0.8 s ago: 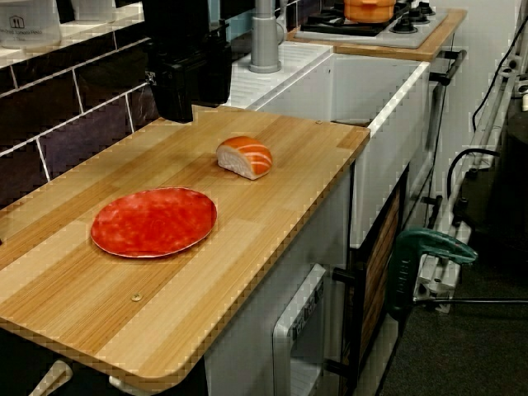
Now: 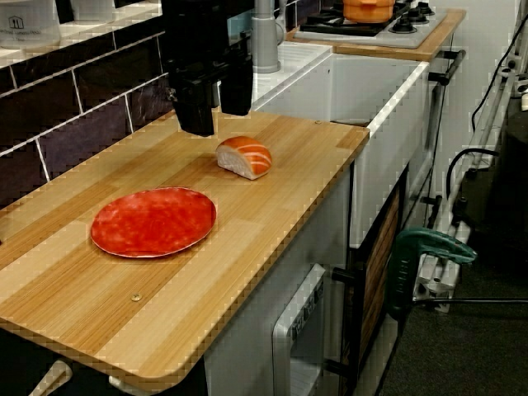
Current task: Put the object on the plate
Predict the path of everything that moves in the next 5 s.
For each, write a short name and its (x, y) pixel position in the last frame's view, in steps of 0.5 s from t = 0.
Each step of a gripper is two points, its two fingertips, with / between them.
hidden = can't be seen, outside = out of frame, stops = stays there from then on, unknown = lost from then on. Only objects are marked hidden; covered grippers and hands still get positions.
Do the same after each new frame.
salmon sushi toy: (244, 157) (244, 157) (244, 157) (244, 157) (244, 157) (244, 157) (243, 152) (241, 141) (238, 130) (179, 120) (144, 126)
black robot gripper: (202, 135)/(236, 114) (217, 145)/(250, 123) (232, 154)/(264, 133) (232, 160)/(264, 140) (233, 166)/(264, 147) (235, 173)/(266, 155) (236, 174)/(267, 156) (235, 162)/(263, 144) (233, 150)/(260, 132) (174, 141)/(203, 124) (137, 148)/(169, 129)

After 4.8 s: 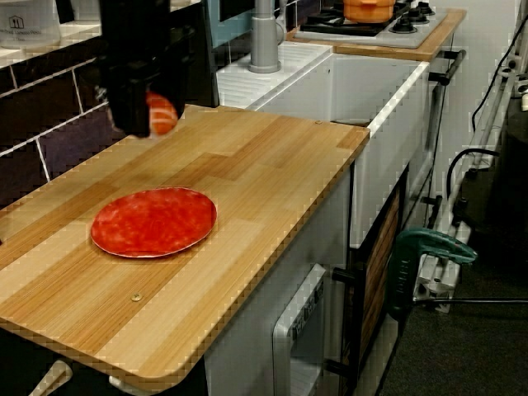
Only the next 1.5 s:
salmon sushi toy: (144, 114) (145, 145) (147, 176) (148, 207)
black robot gripper: (138, 136)/(169, 119) (136, 165)/(169, 145) (135, 194)/(170, 172) (134, 224)/(170, 198)

